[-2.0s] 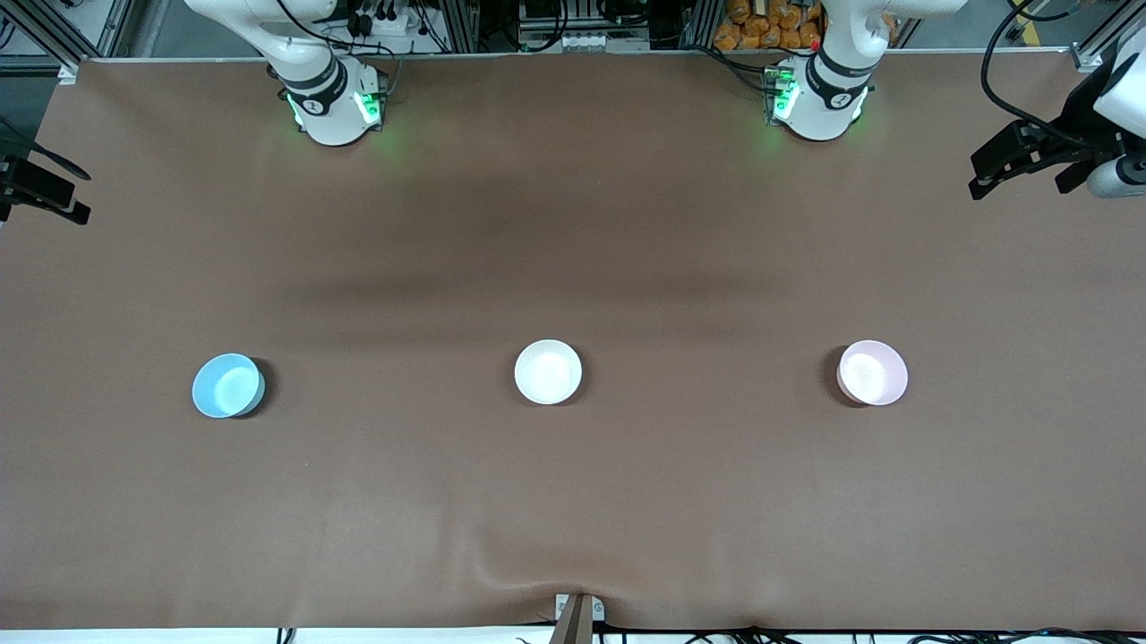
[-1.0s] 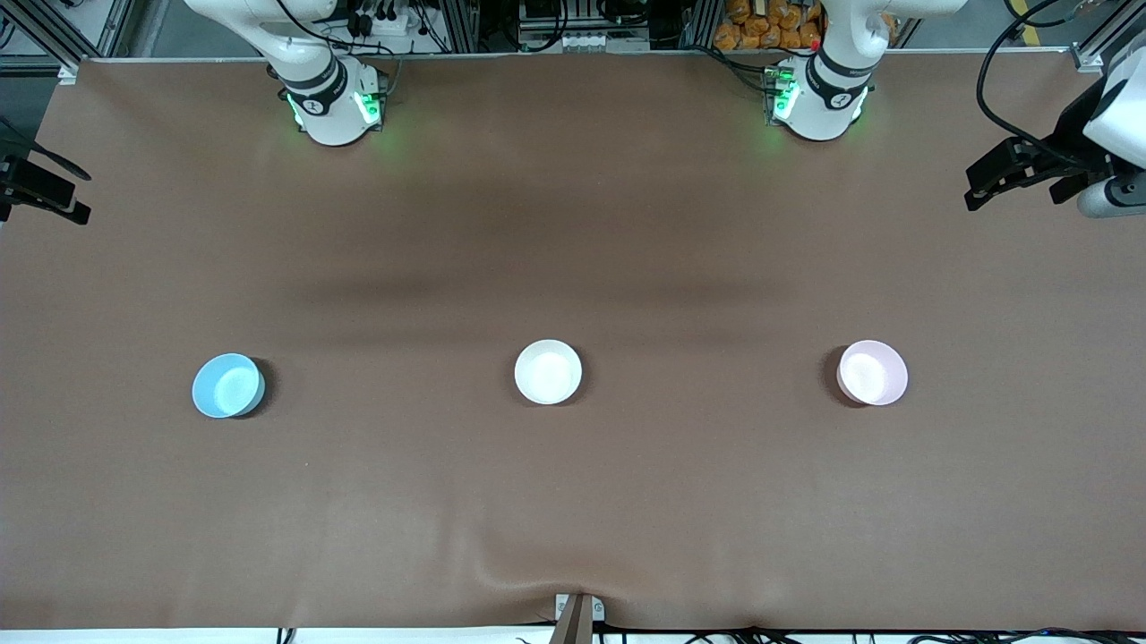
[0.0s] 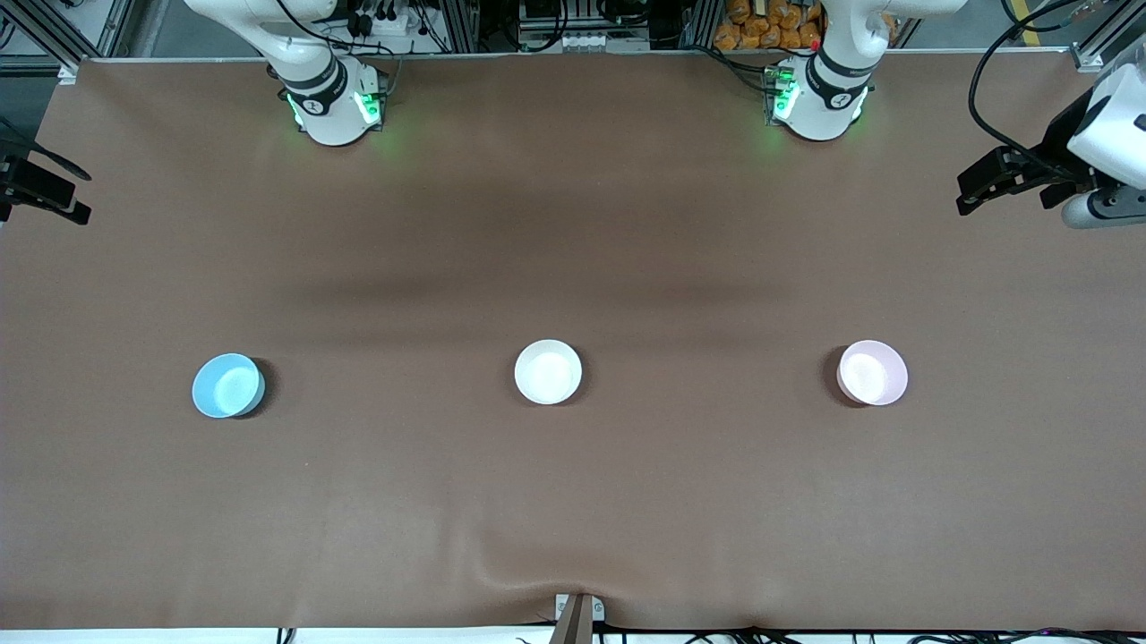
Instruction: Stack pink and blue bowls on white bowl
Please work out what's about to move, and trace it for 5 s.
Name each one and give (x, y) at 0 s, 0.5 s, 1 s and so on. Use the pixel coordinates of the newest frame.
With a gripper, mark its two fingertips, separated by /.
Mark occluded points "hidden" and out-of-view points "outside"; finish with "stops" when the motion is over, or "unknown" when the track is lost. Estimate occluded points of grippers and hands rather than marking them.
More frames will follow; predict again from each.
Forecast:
robot's left gripper: (963, 209)/(1040, 202) (950, 225)/(1024, 218) (935, 256)/(1004, 249) (908, 297)/(968, 289) (884, 335)/(937, 327) (875, 353)/(925, 345) (879, 361)/(926, 352) (879, 366)/(918, 359) (882, 369)/(913, 362) (888, 369)/(898, 367) (889, 381)/(891, 380)

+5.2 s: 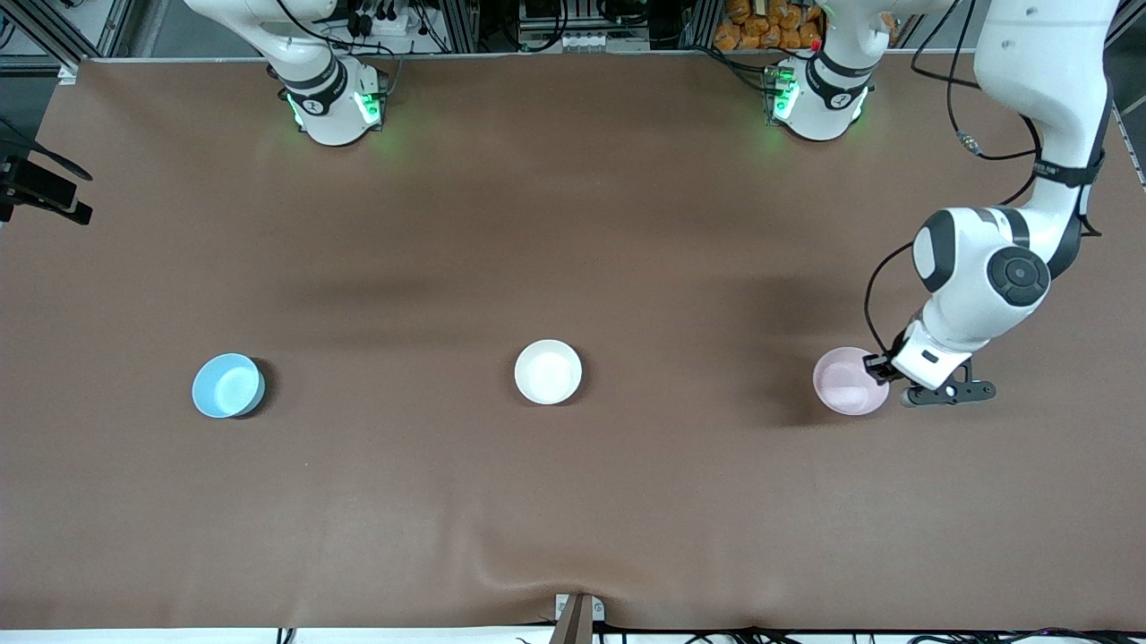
pink bowl: (851, 381) (799, 371) (744, 365) (650, 346) (566, 332) (552, 353) (546, 366) stops
robot's left gripper: (881, 381)/(883, 381) (836, 370)/(838, 370) (774, 367)/(775, 367) (659, 341)/(660, 341) (596, 330)/(598, 330) (573, 349)/(575, 349) (574, 366)/(575, 366) (570, 364)/(576, 364) (568, 359)/(611, 355) (749, 299)/(813, 285) (877, 276)/(942, 261)

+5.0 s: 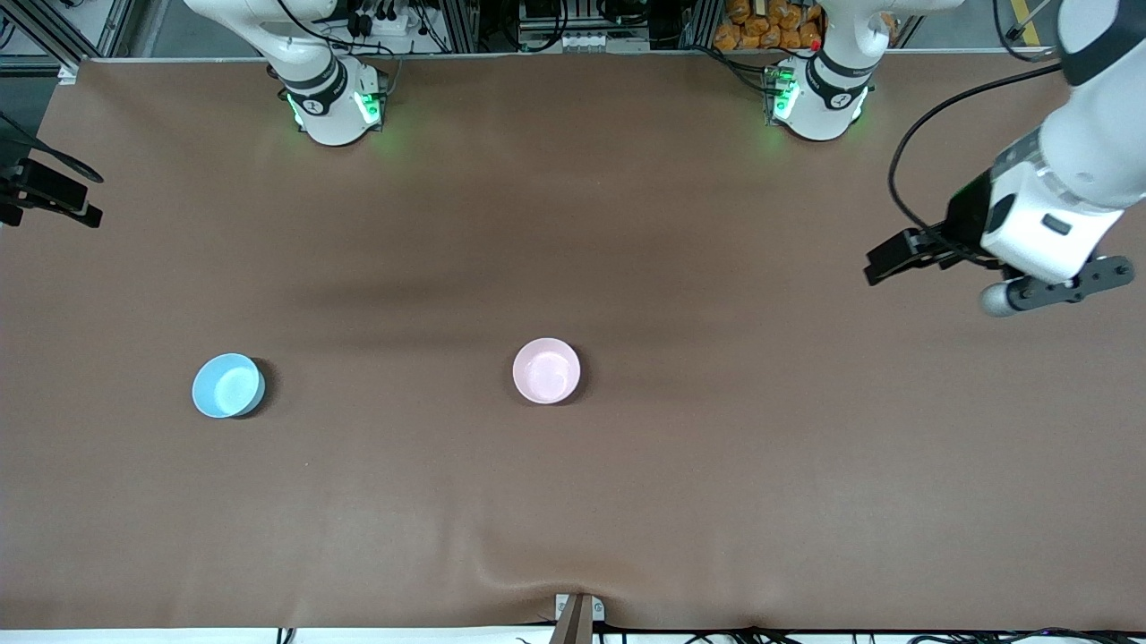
blue bowl: (227, 385) (227, 385) (227, 385) (227, 385) (227, 385) (227, 385) (228, 384) (236, 374) (226, 374) (248, 364) (324, 363)
robot's left gripper: (871, 278)/(936, 262) (937, 251)/(1004, 238) (951, 234)/(1018, 221) (950, 235)/(1017, 222) (951, 237)/(1018, 224) (970, 239)/(1041, 223) stops
robot's right gripper: (23, 219)/(97, 220) (27, 222)/(100, 223) (87, 268)/(151, 270) (121, 304)/(175, 311) (122, 348)/(170, 356) (168, 360)/(211, 368) (187, 361)/(219, 368) (209, 367)/(210, 367) (198, 366)/(199, 366) (210, 356)/(211, 356) (303, 354)/(304, 354)

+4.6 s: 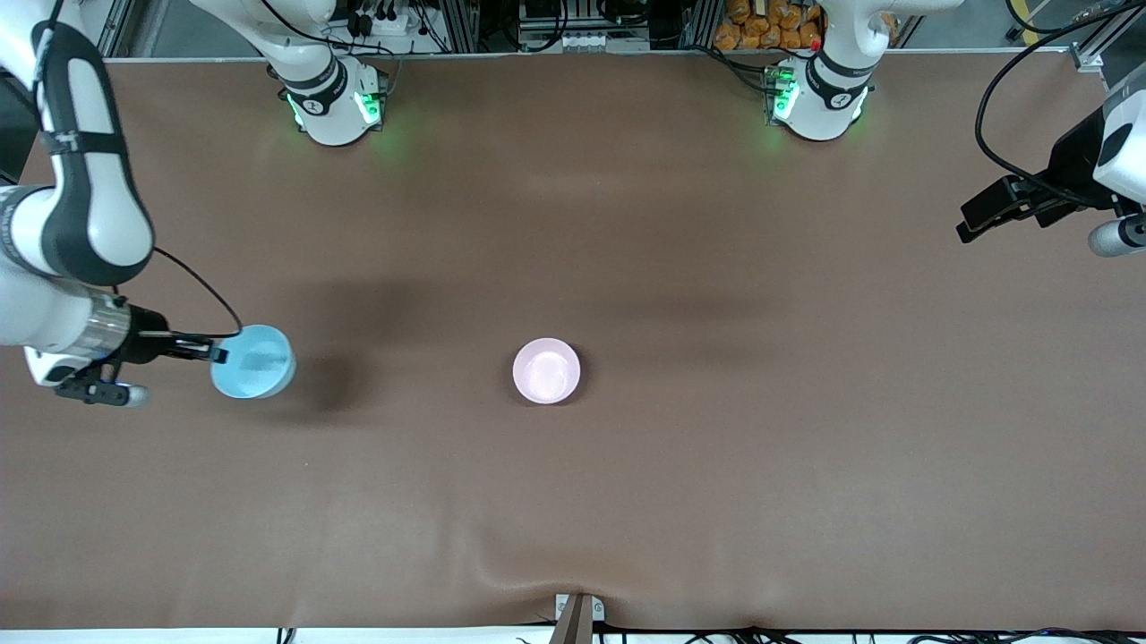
blue bowl: (252, 361) (342, 364) (433, 366) (498, 370) (526, 371) (537, 368) stops
robot's right gripper: (224, 356)/(225, 356) (319, 353)/(320, 353) (417, 344)/(418, 344) (475, 355)/(476, 355) (505, 351)/(506, 351) (515, 349)/(516, 349) (521, 347)/(522, 348) (519, 345)/(526, 350) (506, 343)/(536, 369) (400, 354)/(442, 377) (269, 341)/(317, 354)

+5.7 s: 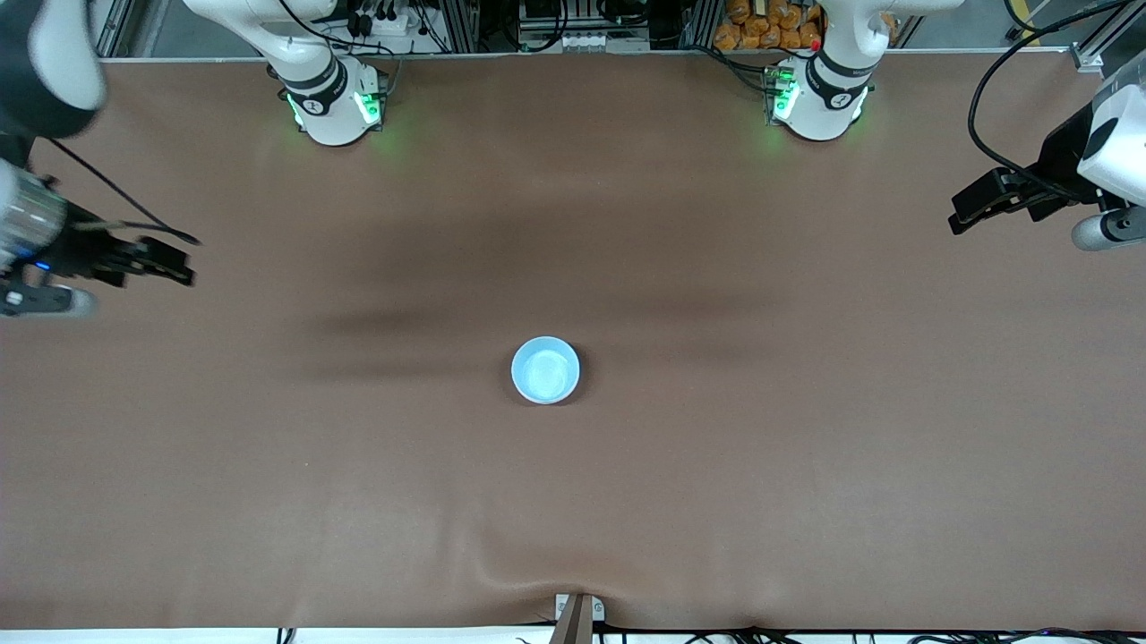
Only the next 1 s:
robot's right gripper: (124, 279)/(187, 278) (43, 235)/(114, 233) (60, 233)/(129, 236)

